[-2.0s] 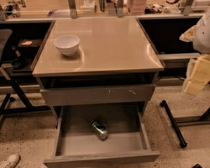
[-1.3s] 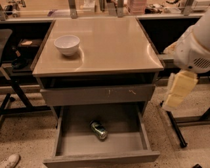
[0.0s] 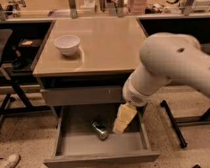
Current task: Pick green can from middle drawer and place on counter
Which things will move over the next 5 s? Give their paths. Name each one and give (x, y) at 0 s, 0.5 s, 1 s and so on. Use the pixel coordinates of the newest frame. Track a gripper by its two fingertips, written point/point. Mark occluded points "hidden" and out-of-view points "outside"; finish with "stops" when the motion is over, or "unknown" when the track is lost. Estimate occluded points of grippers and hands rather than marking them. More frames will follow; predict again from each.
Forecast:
robot gripper: (116, 133)/(129, 83) (106, 136)/(122, 91) (99, 138)/(117, 97) (94, 138)/(113, 103) (89, 137)/(110, 106) (90, 139)/(109, 109) (89, 145)/(107, 116) (87, 146)/(105, 118) (87, 147)/(105, 119) (87, 147)/(105, 119) (90, 145)/(104, 123)

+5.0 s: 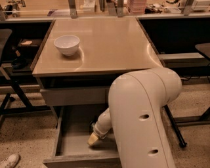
green can: (98, 130) (95, 133) (94, 133) (99, 127) (103, 121) (104, 118) (105, 114) (109, 108) (109, 105) (114, 101) (116, 92)
robot gripper: (90, 145)/(104, 123) (93, 141)/(100, 131) (93, 141)/(100, 131) (98, 136)/(105, 125) (103, 131)/(110, 119) (102, 128)/(110, 116) (103, 124)/(111, 112) (107, 118)/(115, 105) (108, 116)/(116, 103) (112, 113)/(121, 99) (114, 104)/(124, 89)

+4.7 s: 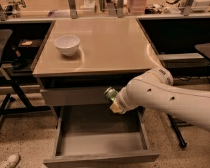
green can: (115, 100) (117, 88) (118, 76) (117, 61) (115, 51) (114, 46) (114, 49) (115, 50) (115, 51) stops
robot gripper: (113, 112)/(122, 97) (115, 100)/(124, 85) (116, 89)/(126, 72) (115, 74)/(124, 57) (113, 63)/(121, 47) (111, 57)/(119, 42) (112, 58)/(119, 44) (113, 59)/(119, 45) (111, 61)/(121, 43) (108, 65)/(122, 40) (105, 68)/(124, 37)

